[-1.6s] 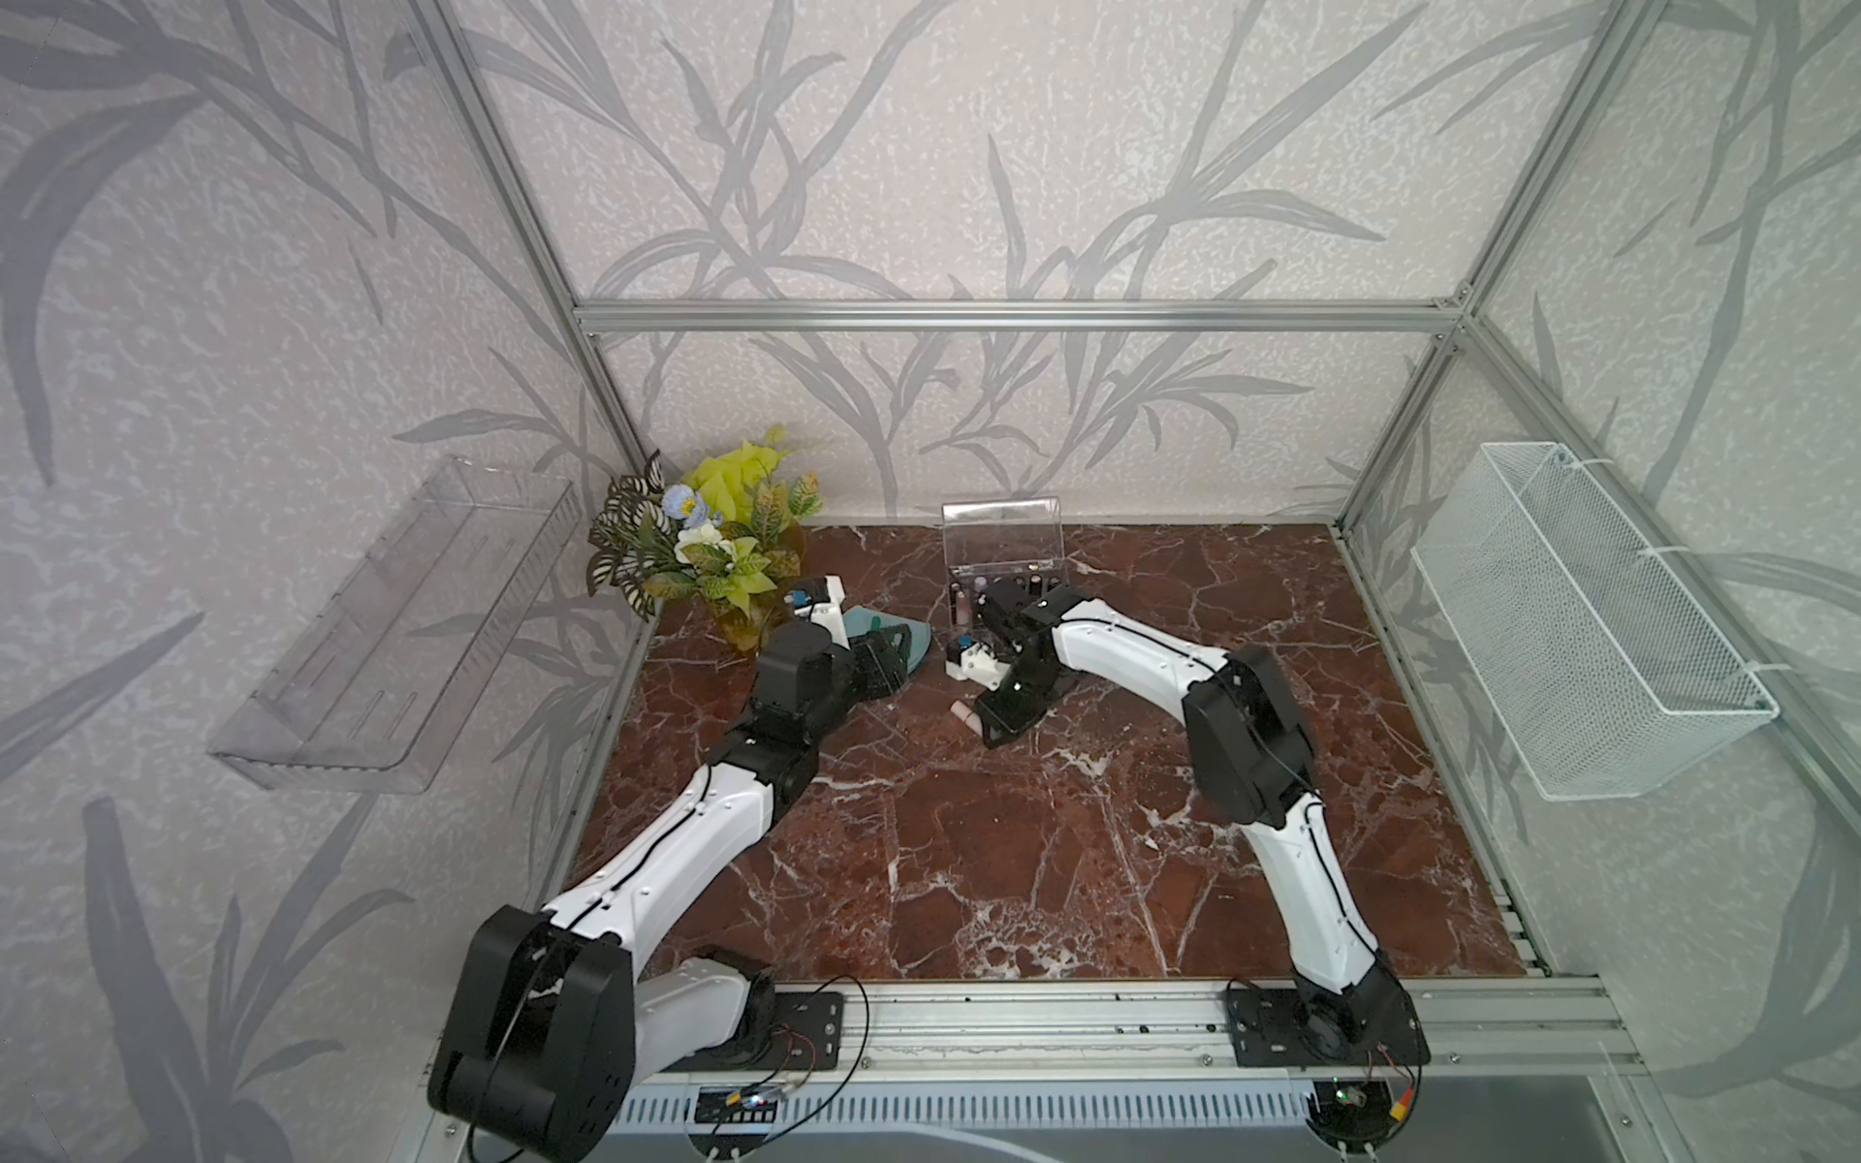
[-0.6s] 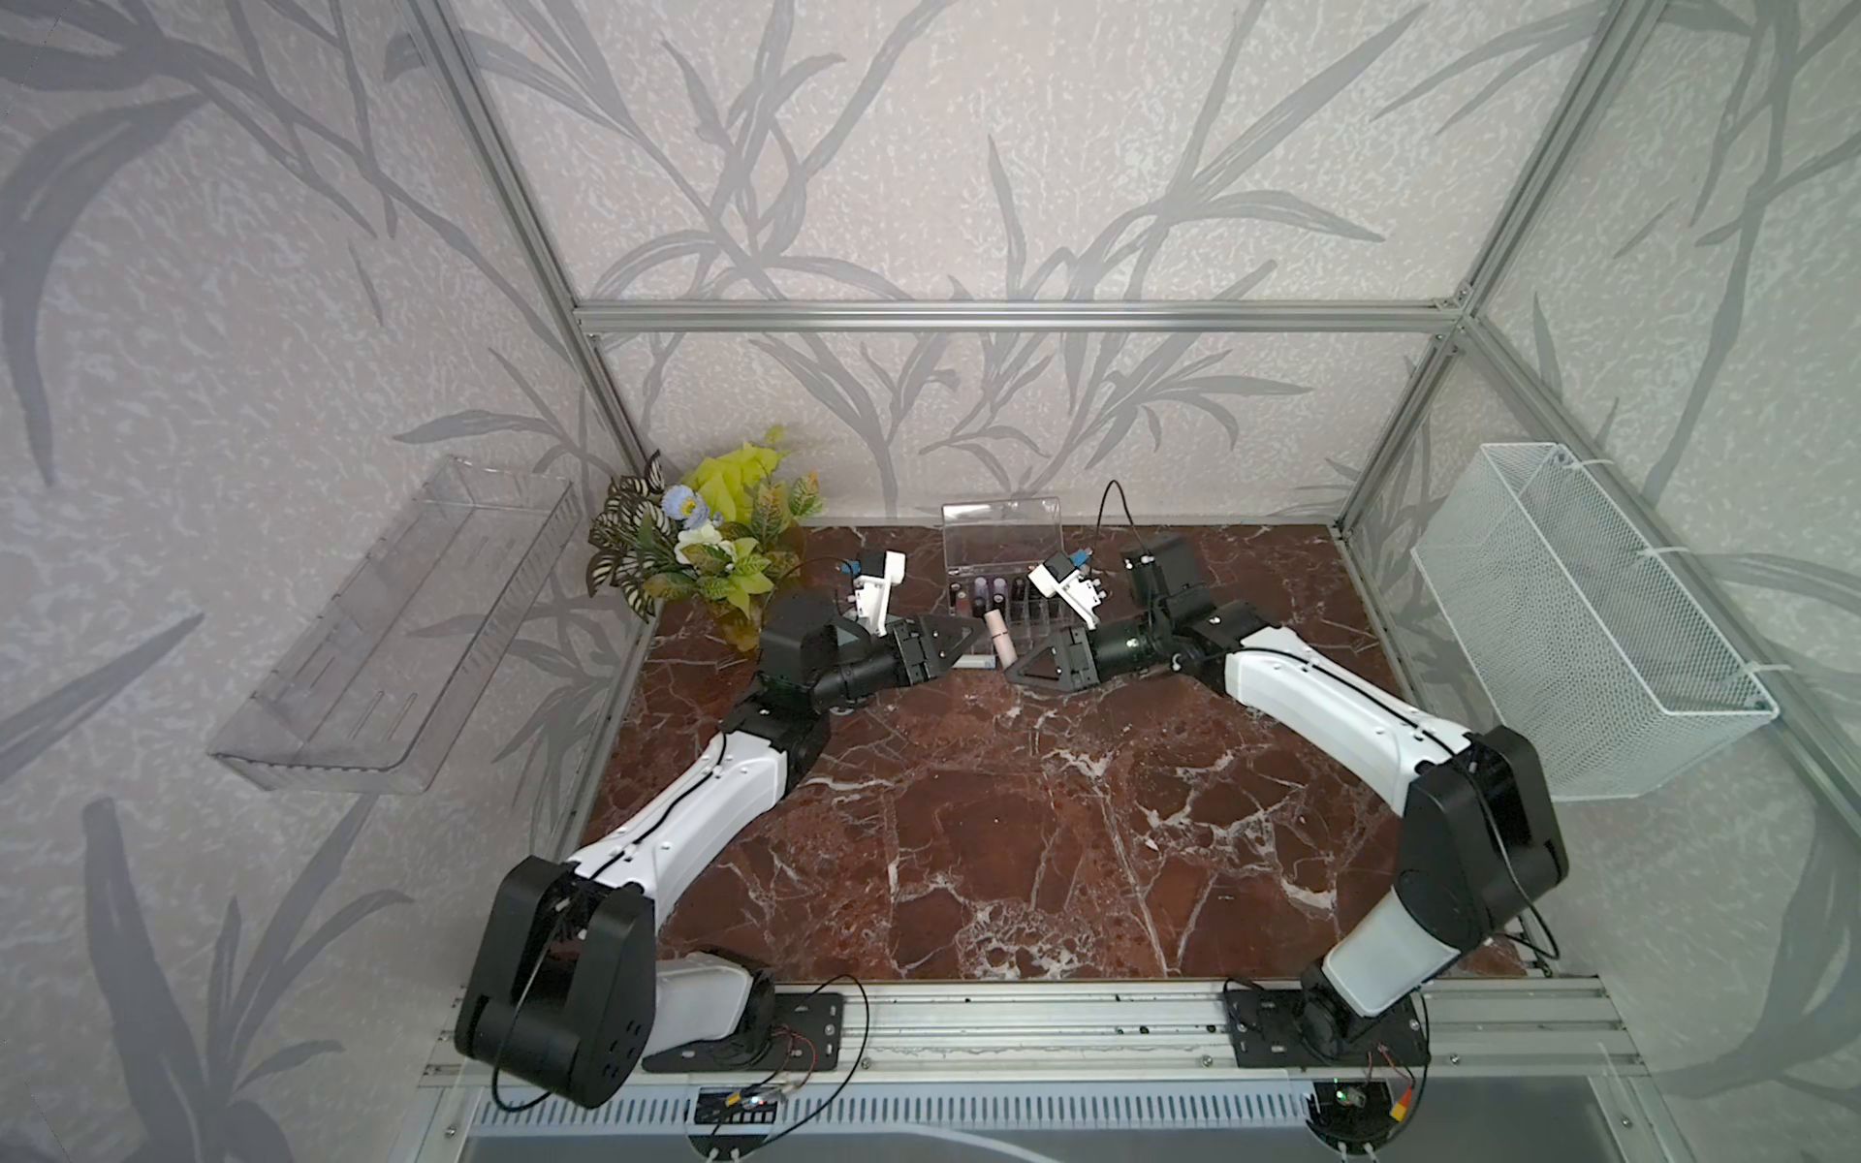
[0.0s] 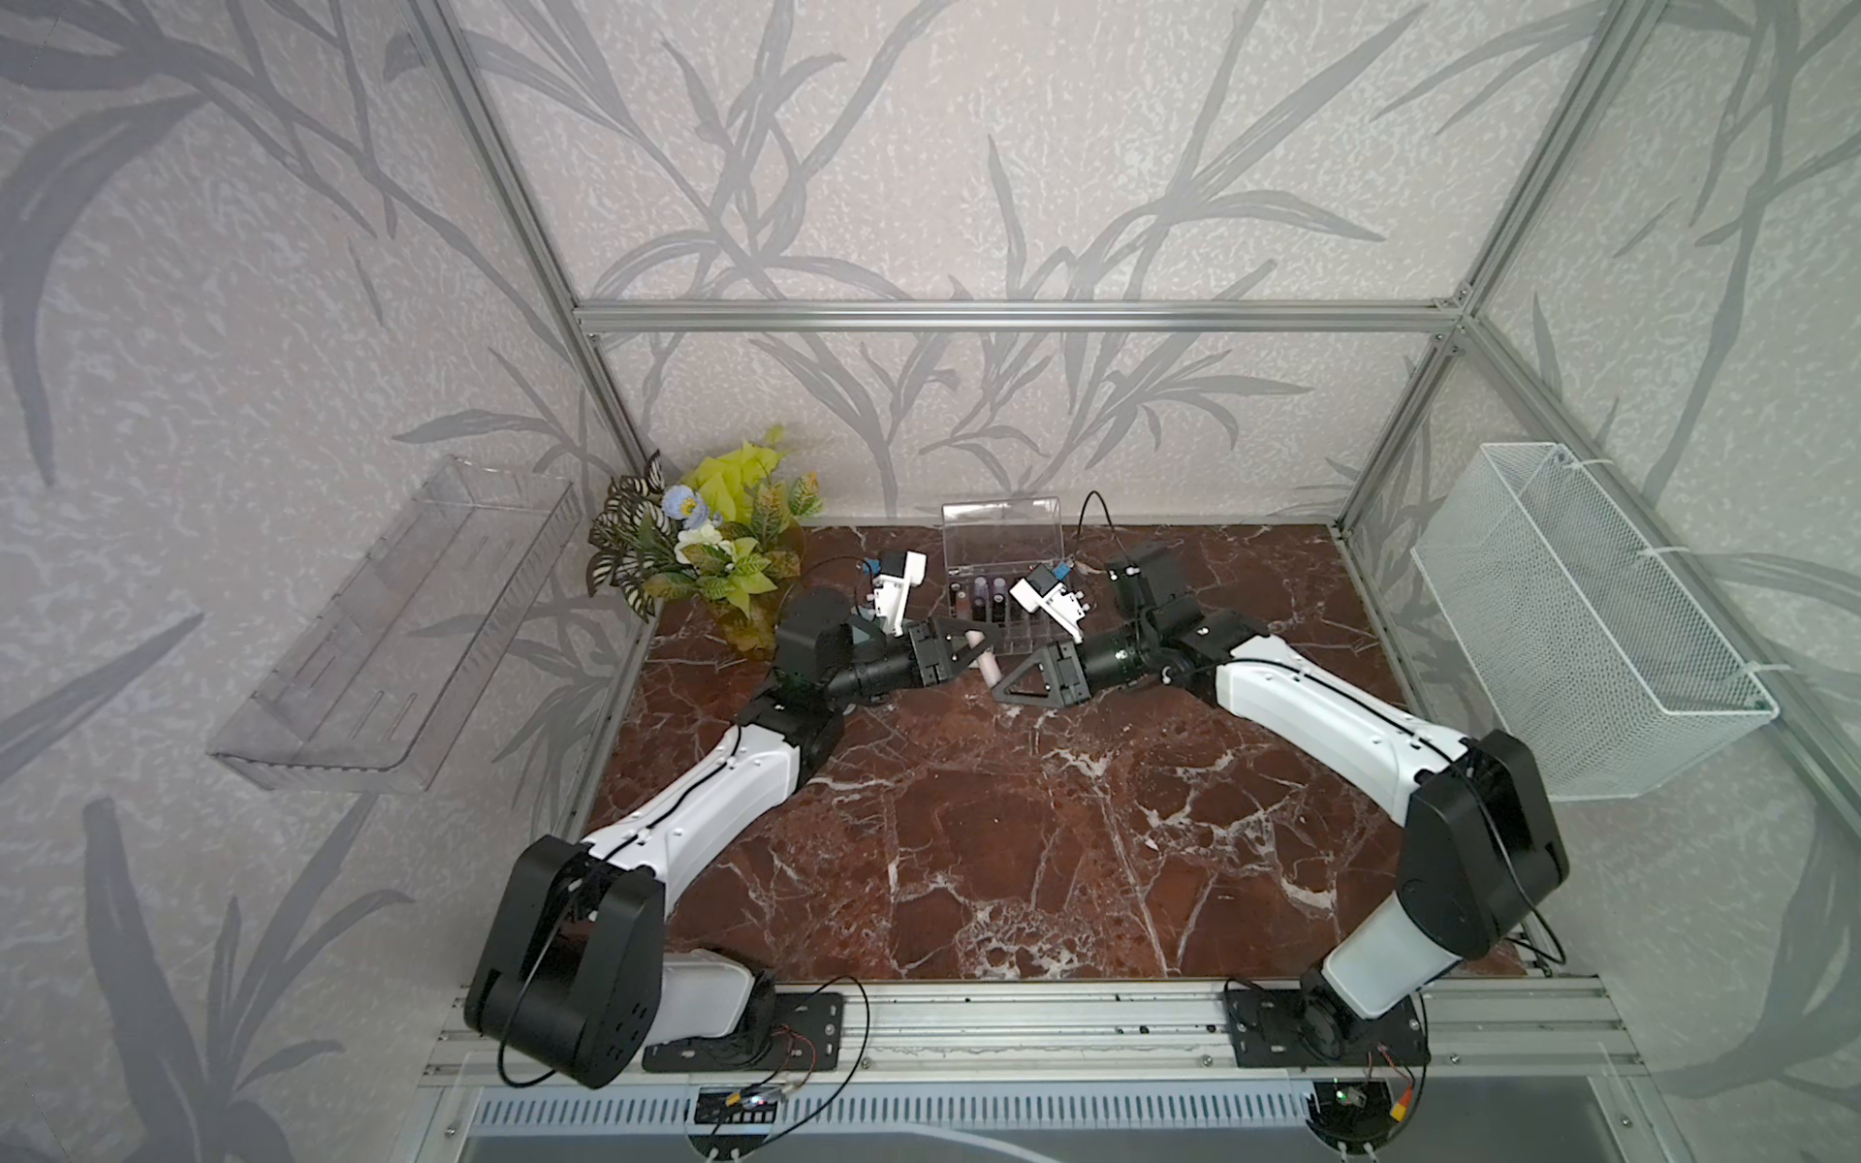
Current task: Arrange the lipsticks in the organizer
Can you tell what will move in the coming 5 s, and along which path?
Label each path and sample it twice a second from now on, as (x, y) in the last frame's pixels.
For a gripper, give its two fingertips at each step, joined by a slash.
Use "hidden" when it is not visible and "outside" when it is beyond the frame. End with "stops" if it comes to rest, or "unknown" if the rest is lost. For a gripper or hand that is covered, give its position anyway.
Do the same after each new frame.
robot's left gripper: (983, 636)/(997, 632) (988, 638)/(999, 635) (994, 639)/(1000, 637) (973, 598)/(984, 598) (1010, 564)/(1023, 567) (1028, 571)/(1040, 575) (1026, 548)/(1038, 551) (1016, 553)/(1028, 555) (1021, 551)/(1033, 553) (1027, 554)/(1039, 557) (1027, 565)/(1038, 567)
robot's right gripper: (995, 695)/(998, 693) (996, 695)/(999, 694) (996, 696)/(999, 694) (1039, 665)/(1055, 662) (1058, 645)/(1075, 646) (1113, 639)/(1125, 644) stops

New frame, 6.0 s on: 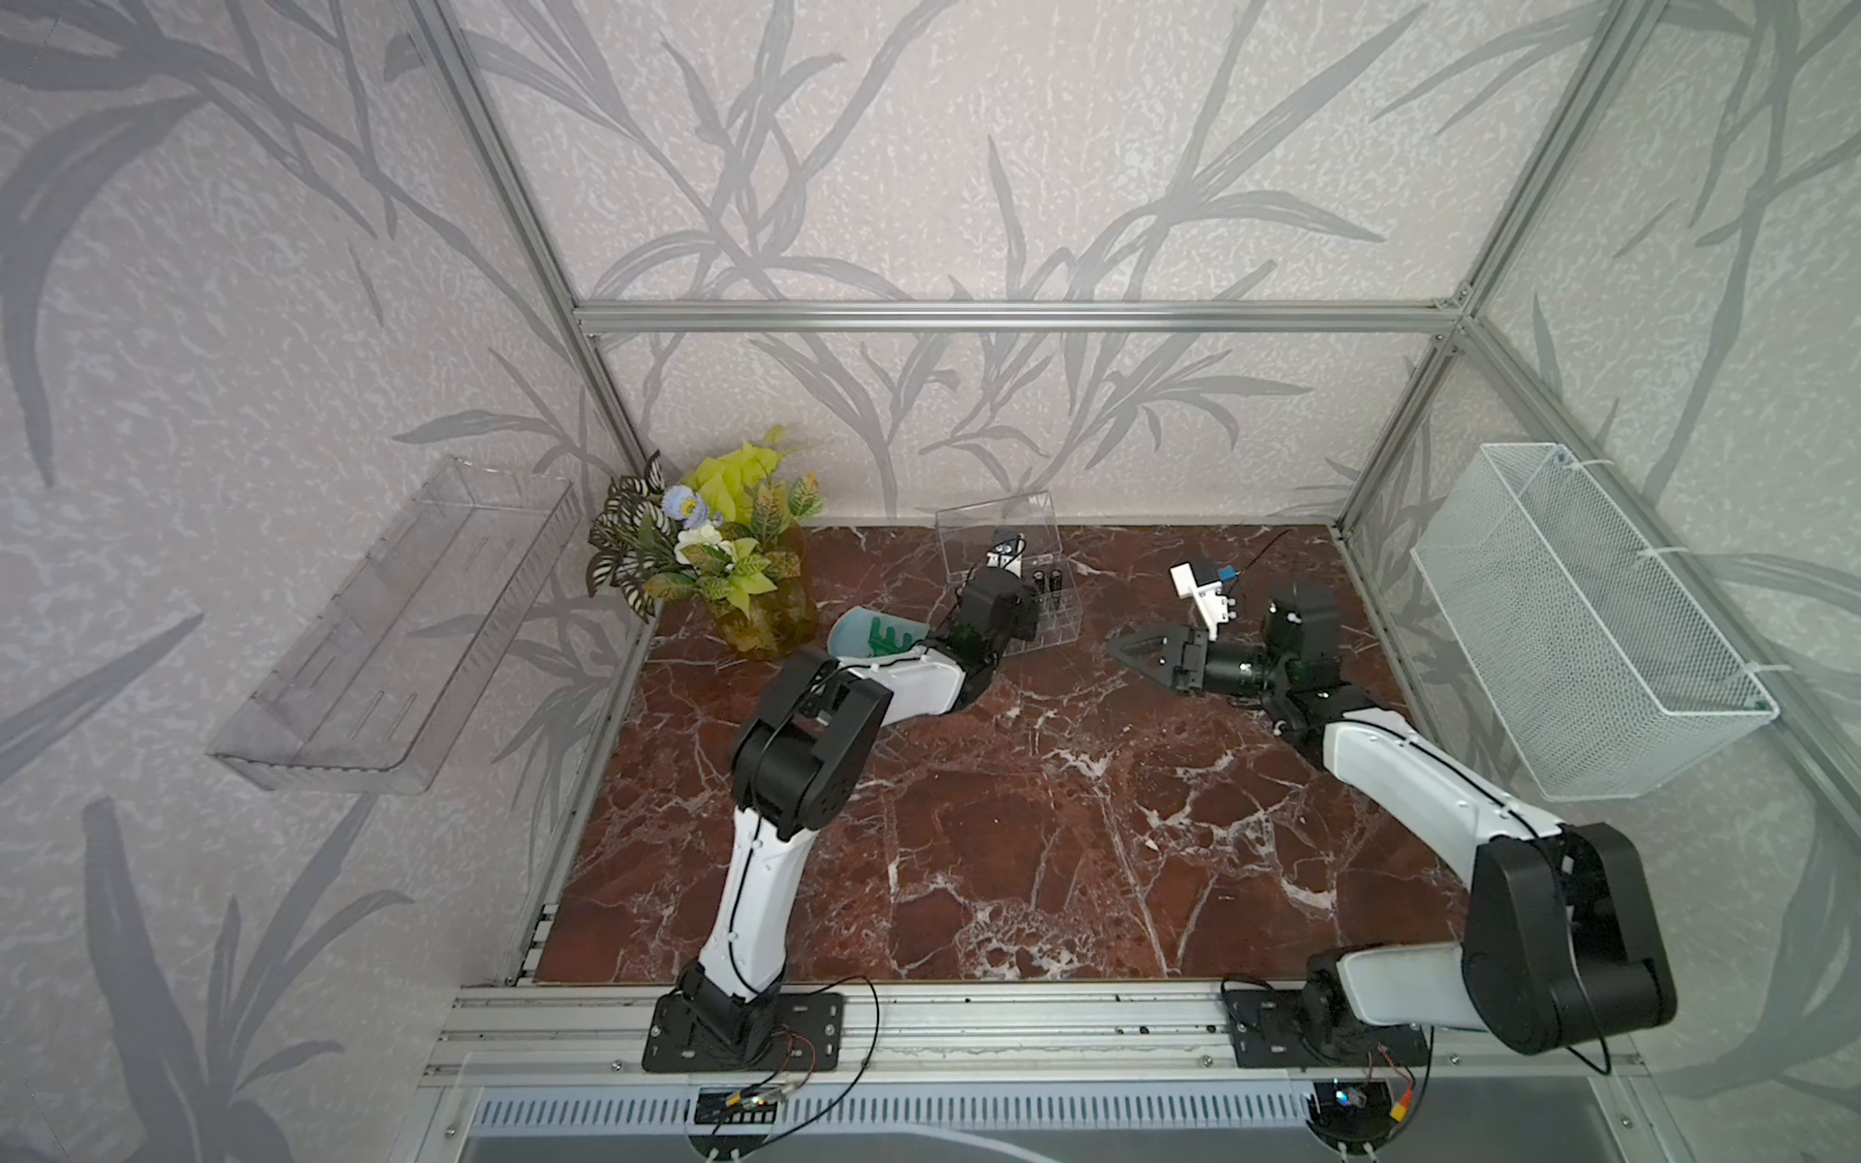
white lipstick: hidden (971, 666) hidden hidden hidden hidden hidden hidden (992, 672) (992, 677) (997, 694)
robot's left gripper: (1001, 575)/(1030, 581) (938, 571)/(982, 576) (950, 662)/(1000, 677) (943, 659)/(996, 678) (946, 647)/(998, 669) (960, 657)/(1007, 678) (966, 664)/(1003, 681) (976, 671)/(1002, 683) (969, 677)/(994, 689) (968, 690)/(983, 697) (970, 711)/(983, 718)
robot's right gripper: (1107, 651)/(1116, 659) (1077, 665)/(1103, 663) (1070, 682)/(1100, 678) stops

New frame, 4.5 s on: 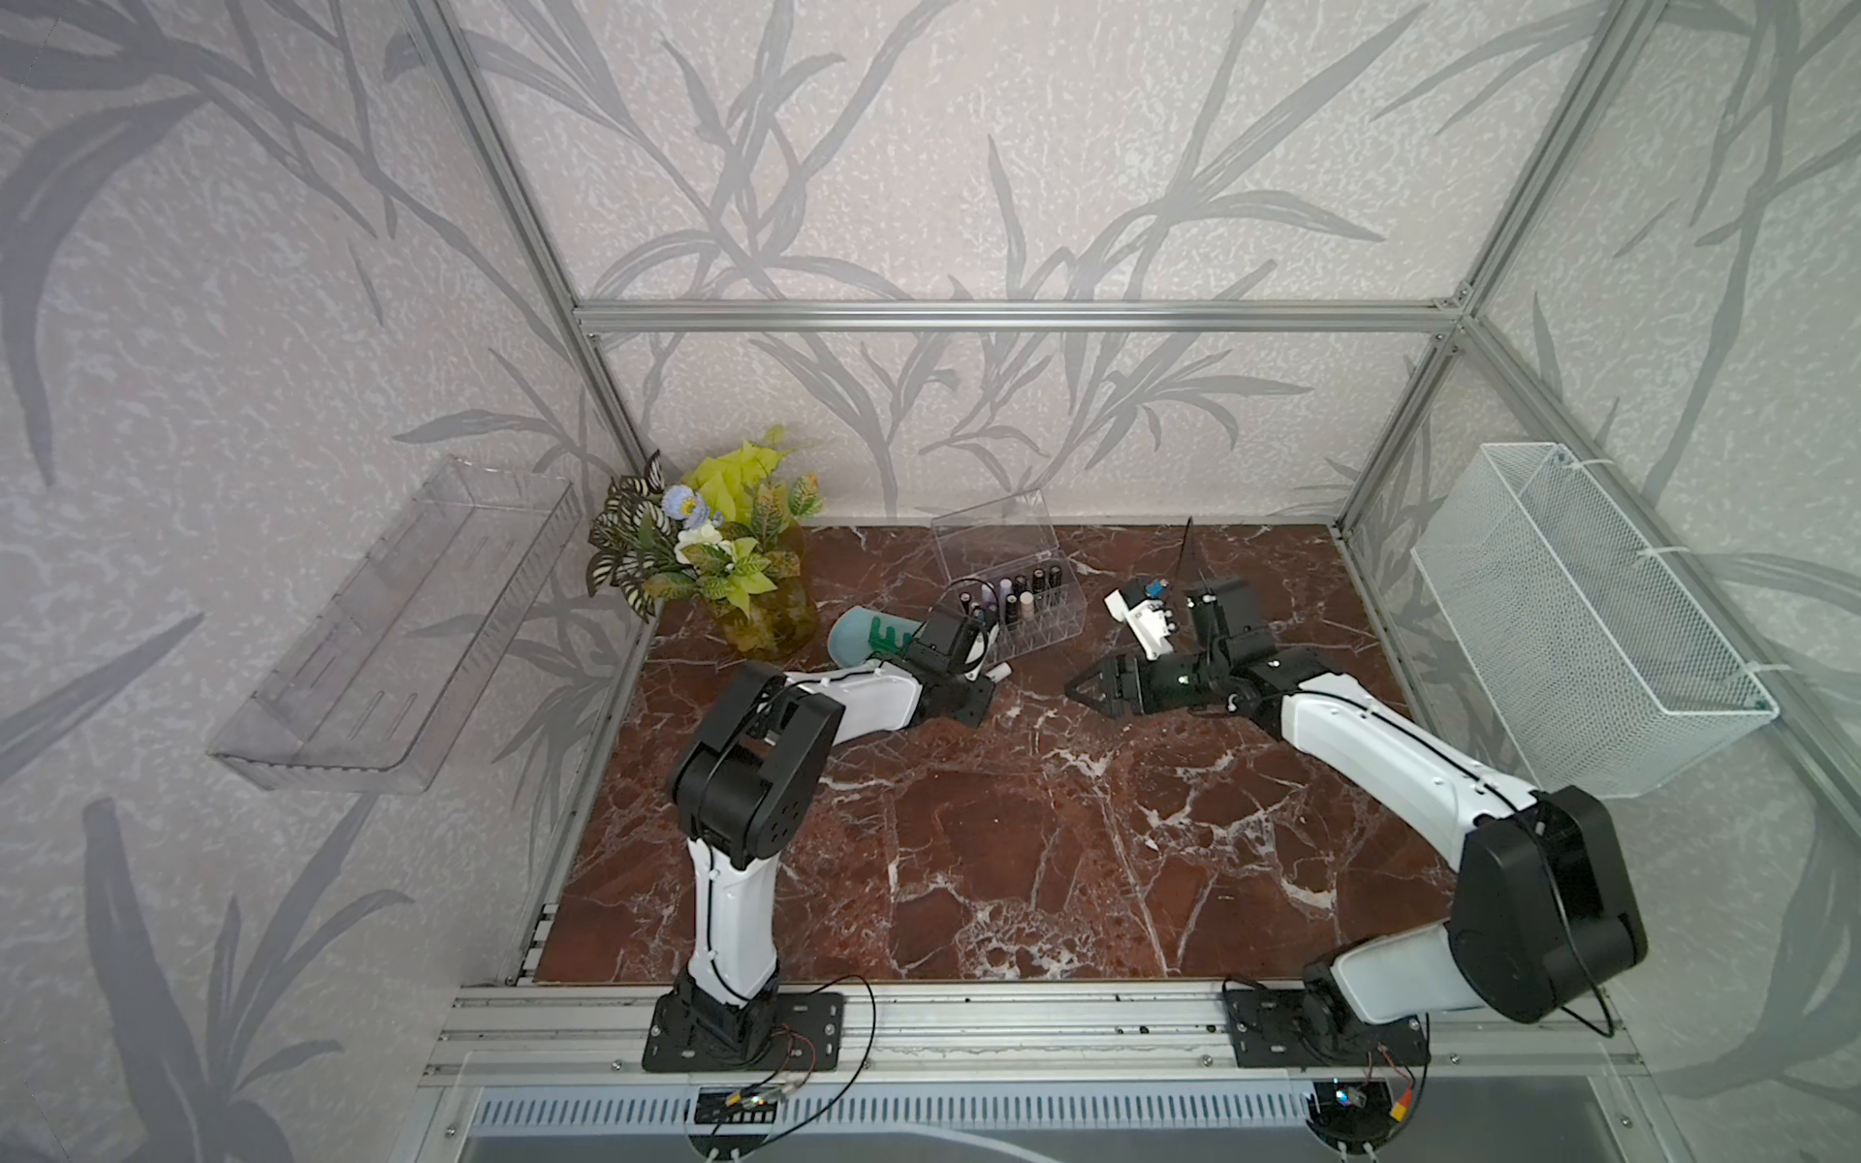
white lipstick: (992, 677) (997, 694) (1040, 678) (1062, 681) (1067, 686) (1065, 688) (1064, 686) (1079, 613) (1075, 592) (1052, 593) (1045, 590)
robot's left gripper: (968, 690)/(983, 697) (970, 711)/(983, 718) (1020, 697)/(1029, 703) (1039, 699)/(1045, 705) (1042, 701)/(1048, 706) (1040, 702)/(1046, 707) (1021, 689)/(1052, 712) (958, 652)/(1004, 666) (935, 655)/(984, 662) (930, 662)/(980, 670) (926, 666)/(975, 675)
robot's right gripper: (1066, 691)/(1096, 686) (1072, 687)/(1099, 684) (1084, 675)/(1106, 676) (1081, 669)/(1097, 668) (1073, 668)/(1081, 667) (1071, 677)/(1075, 677) (1073, 672)/(1076, 672) (1088, 594)/(1097, 593) (1073, 566)/(1083, 565) (1049, 566)/(1059, 564) (1047, 569)/(1058, 567)

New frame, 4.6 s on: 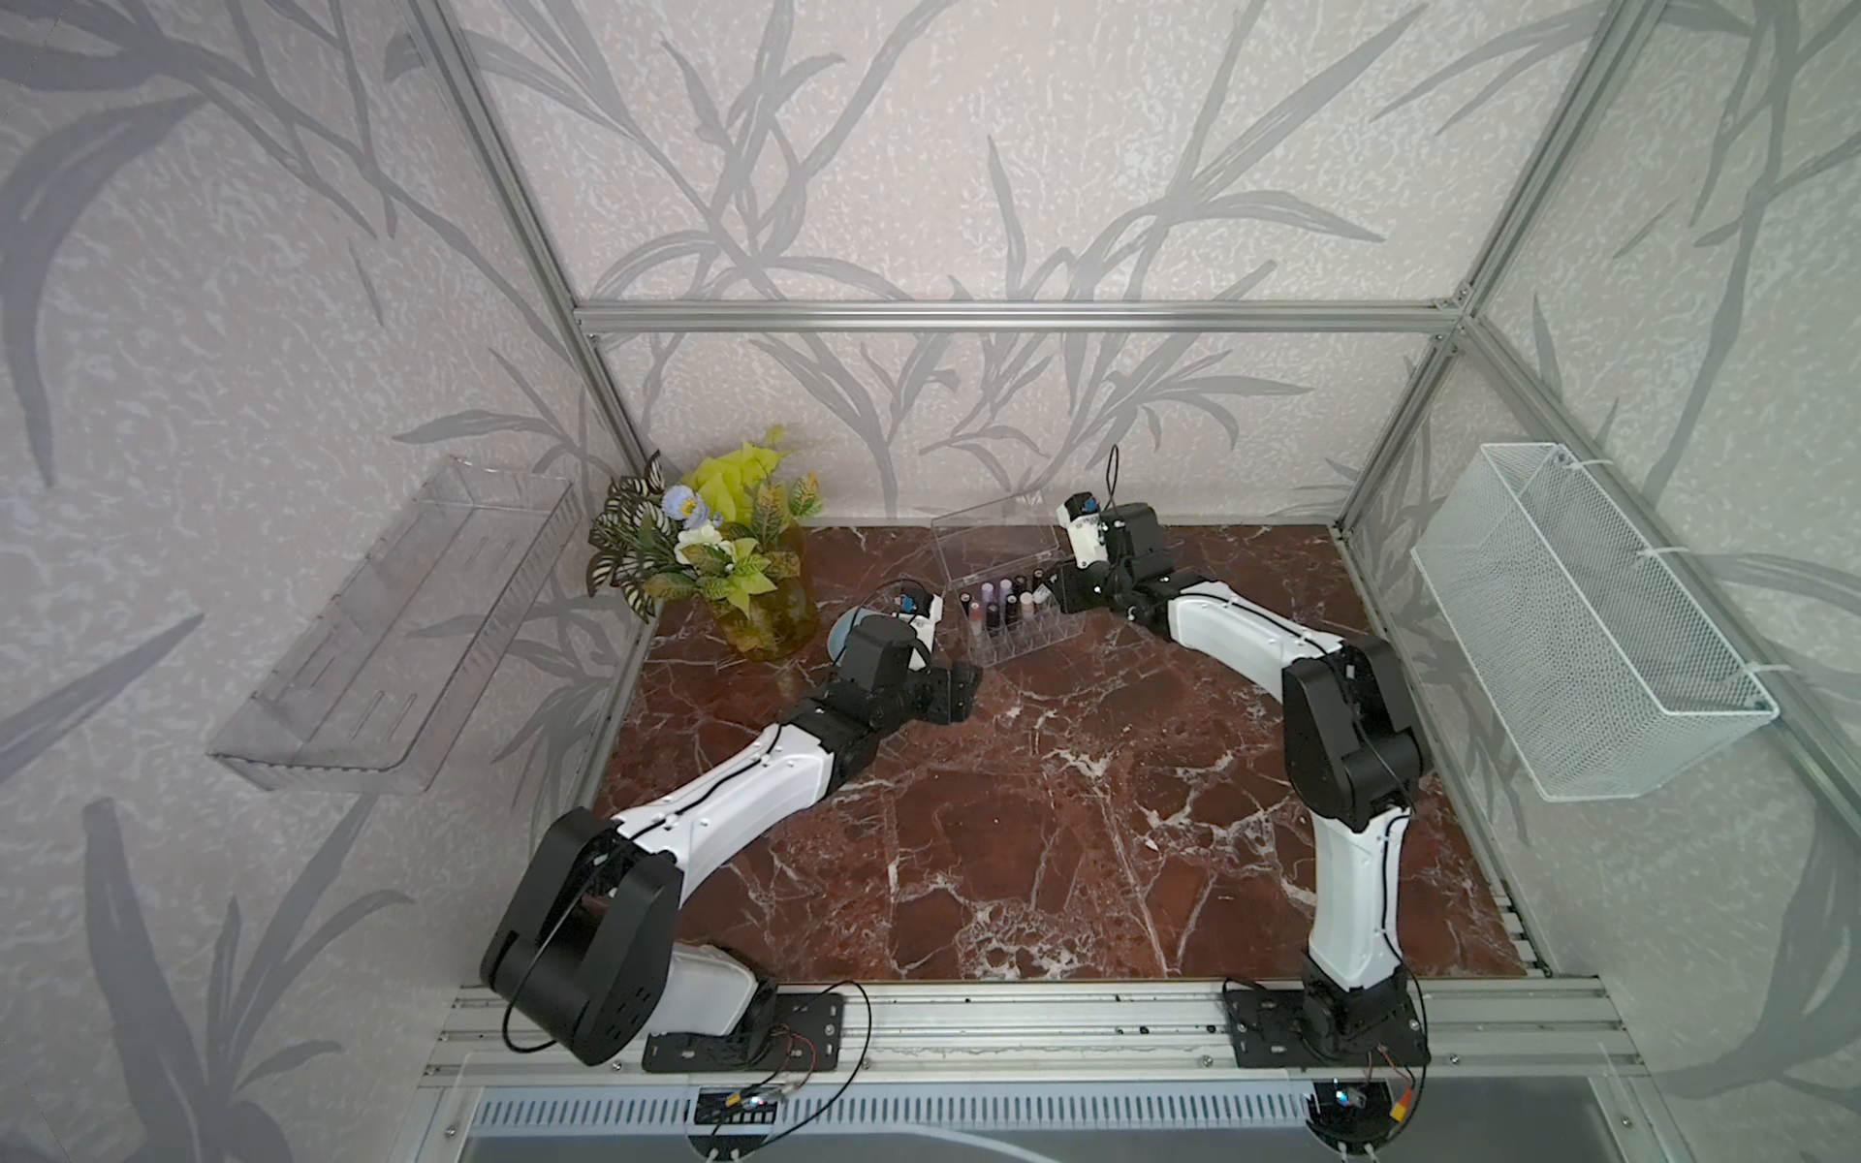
robot's right gripper: (1045, 573)/(1056, 571) (1047, 565)/(1058, 563) (1047, 567)/(1057, 564) (1049, 587)/(1059, 584) (1047, 591)/(1058, 587) (1050, 602)/(1061, 598) (1053, 605)/(1064, 602) (1054, 613)/(1065, 610) (1064, 594)/(1075, 591) (1065, 587)/(1077, 584) (1056, 556)/(1067, 553)

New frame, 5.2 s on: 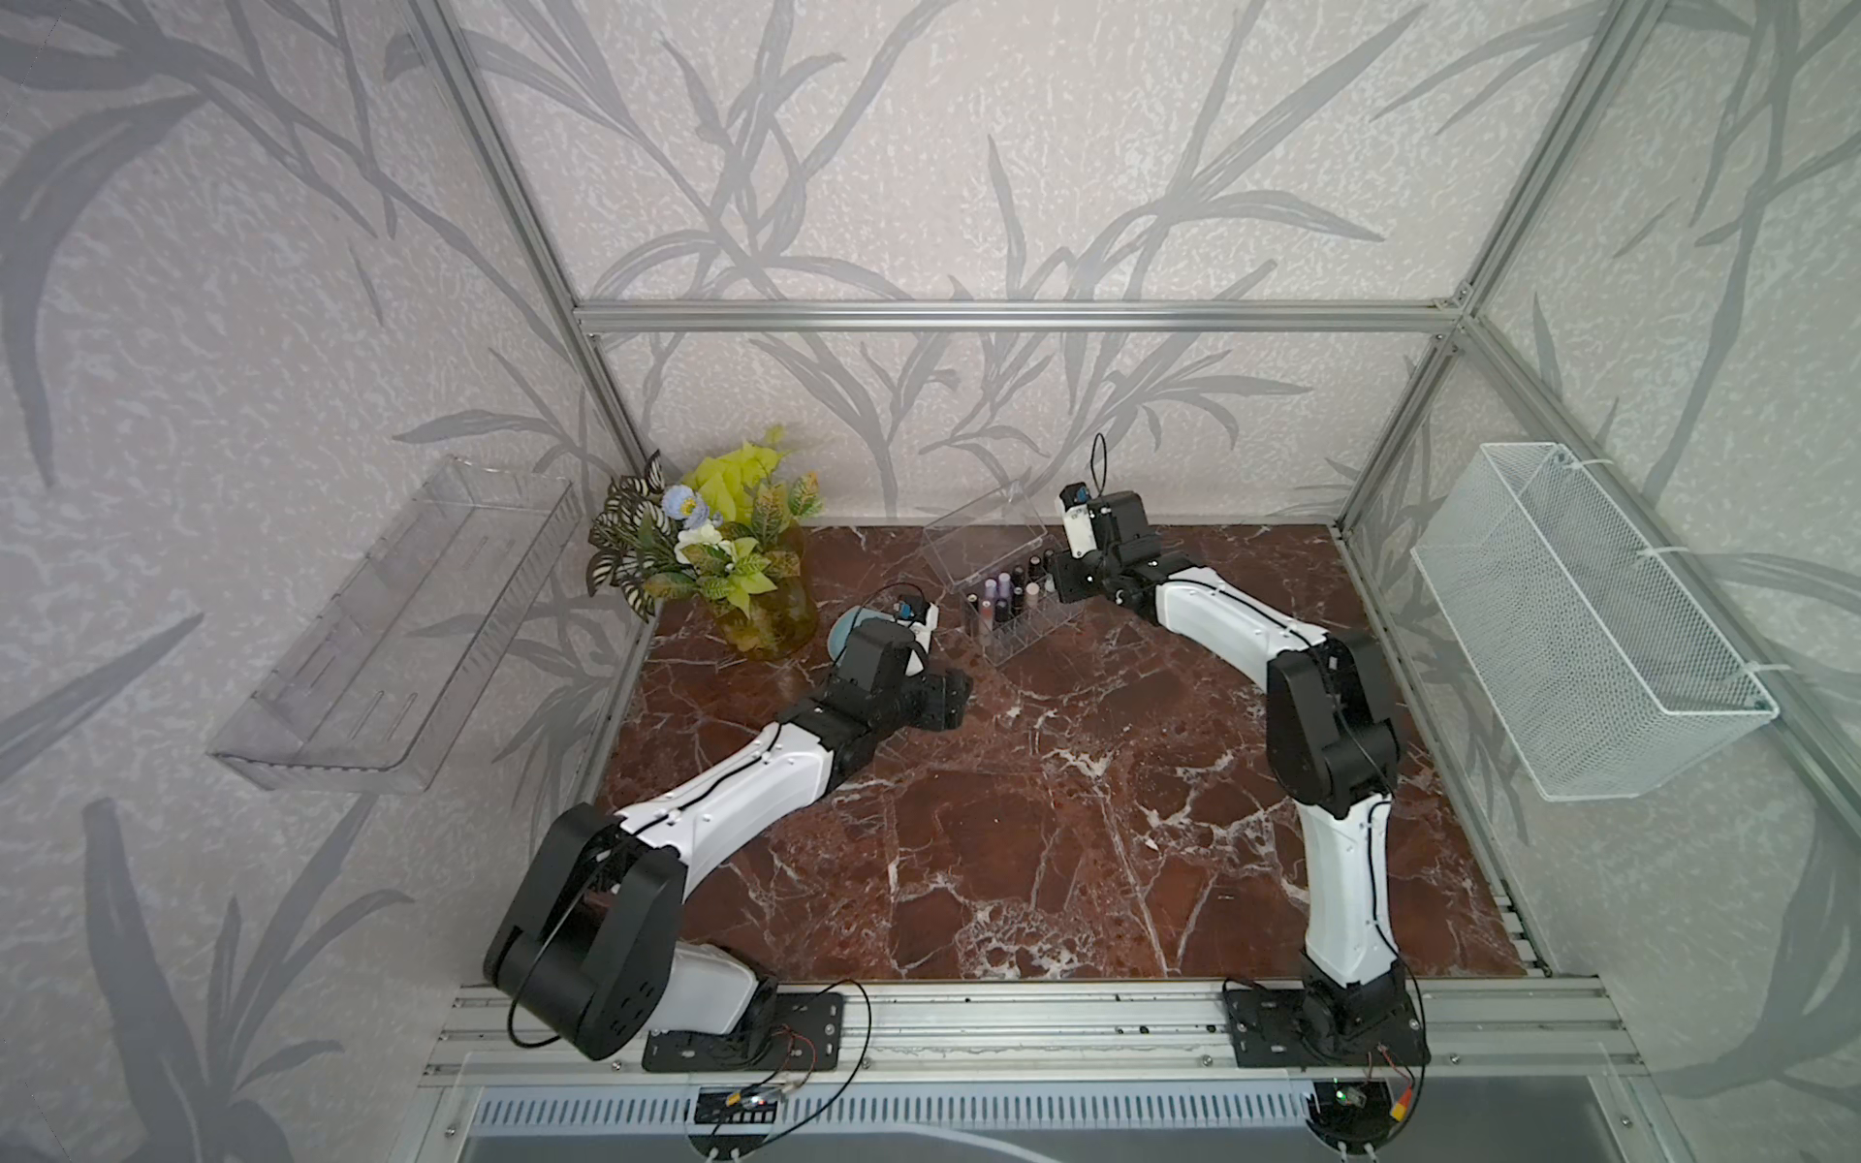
clear lidded organizer: (1006, 573) (1006, 573) (1007, 573) (1016, 580) (1025, 591) stops
robot's left gripper: (921, 675)/(970, 683) (921, 675)/(970, 683) (921, 676)/(970, 684) (921, 676)/(970, 684) (921, 675)/(970, 683) (921, 674)/(969, 682) (921, 673)/(970, 681) (920, 672)/(969, 680) (859, 629)/(928, 632) (730, 693)/(805, 679) (727, 684)/(801, 672)
robot's right gripper: (1052, 562)/(1063, 560) (1047, 564)/(1057, 561) (1045, 572)/(1055, 569) (1052, 591)/(1061, 588) (1057, 613)/(1067, 610) (1051, 627)/(1062, 624) (1060, 621)/(1071, 618) (1052, 618)/(1082, 609) (1080, 607)/(1144, 593) (1220, 644)/(1289, 655) (1221, 641)/(1291, 648)

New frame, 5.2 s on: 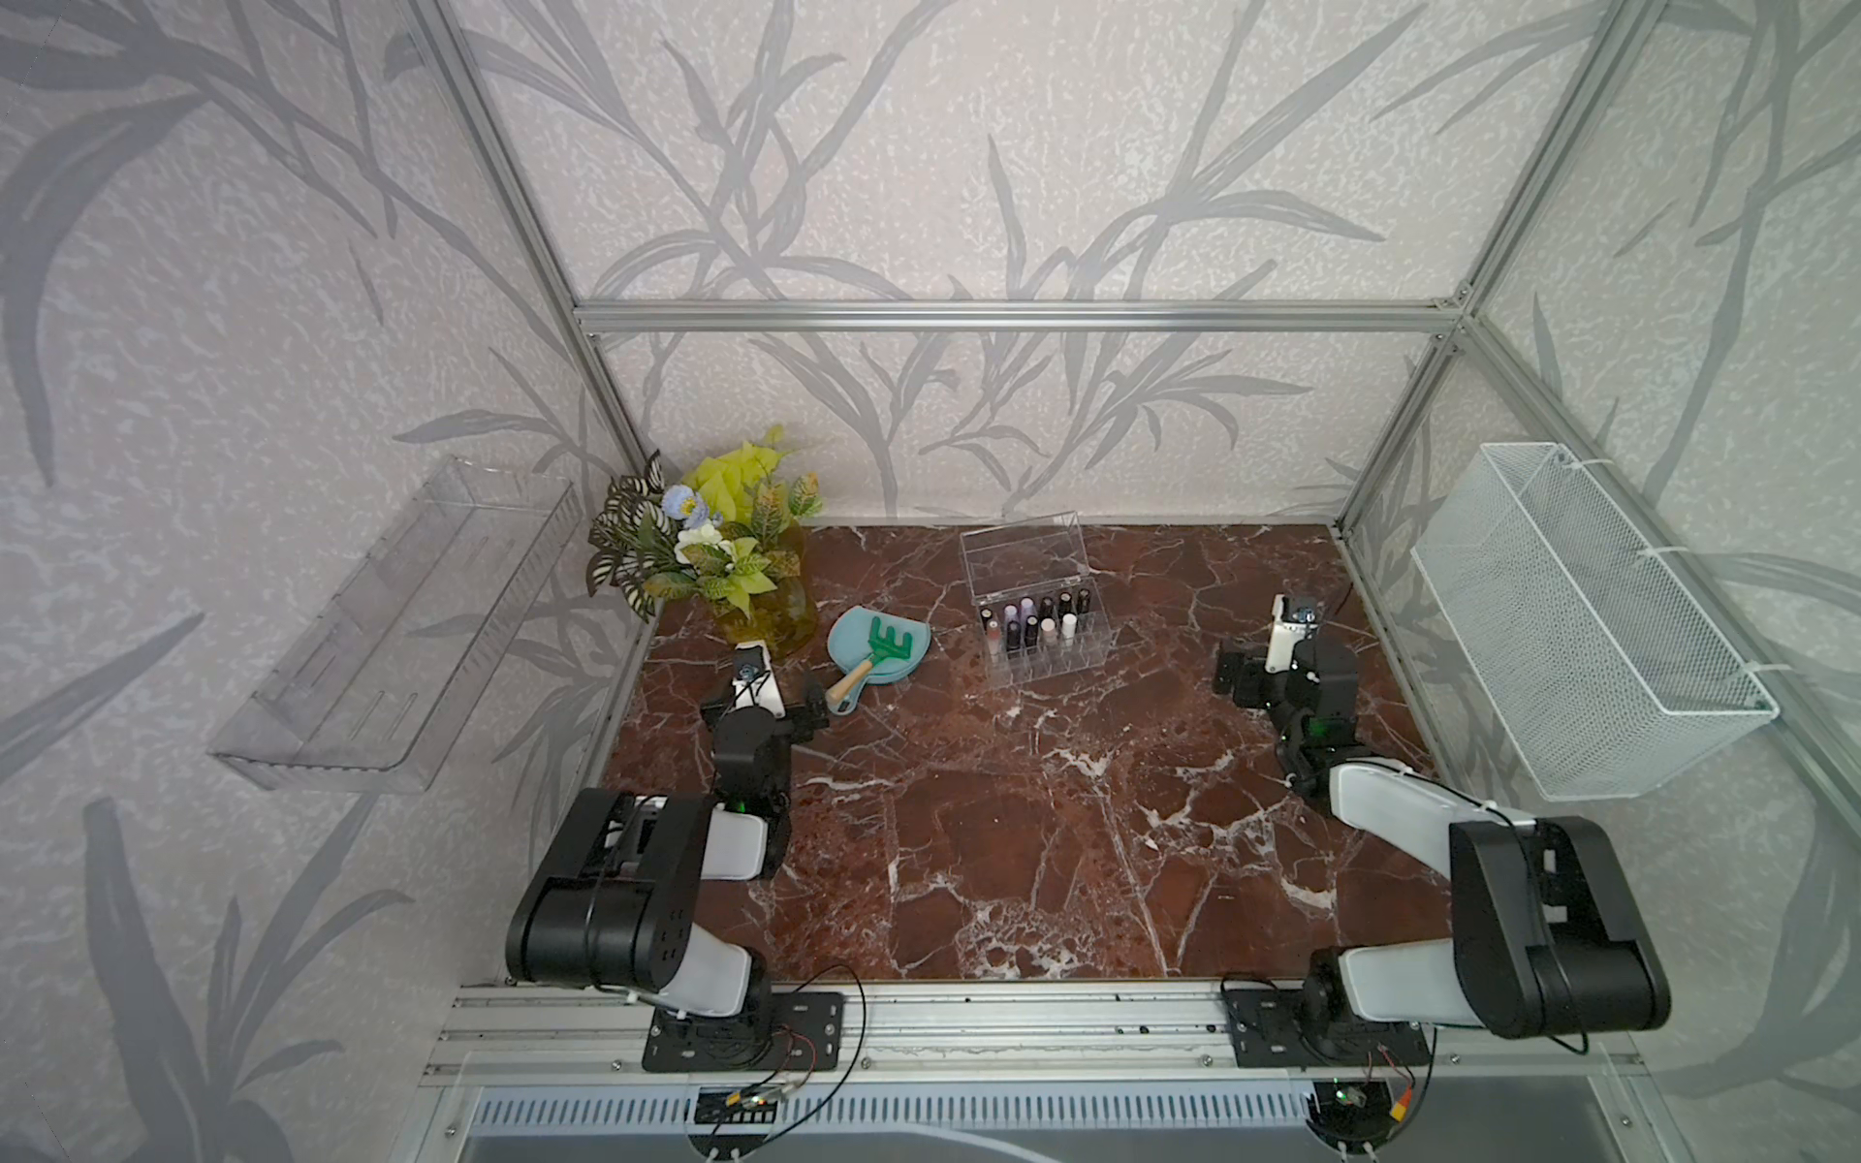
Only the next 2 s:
robot's right gripper: (1225, 643)/(1296, 649) (1226, 687)/(1295, 694) (1229, 684)/(1298, 690) (1212, 683)/(1280, 680) (1204, 686)/(1271, 679)

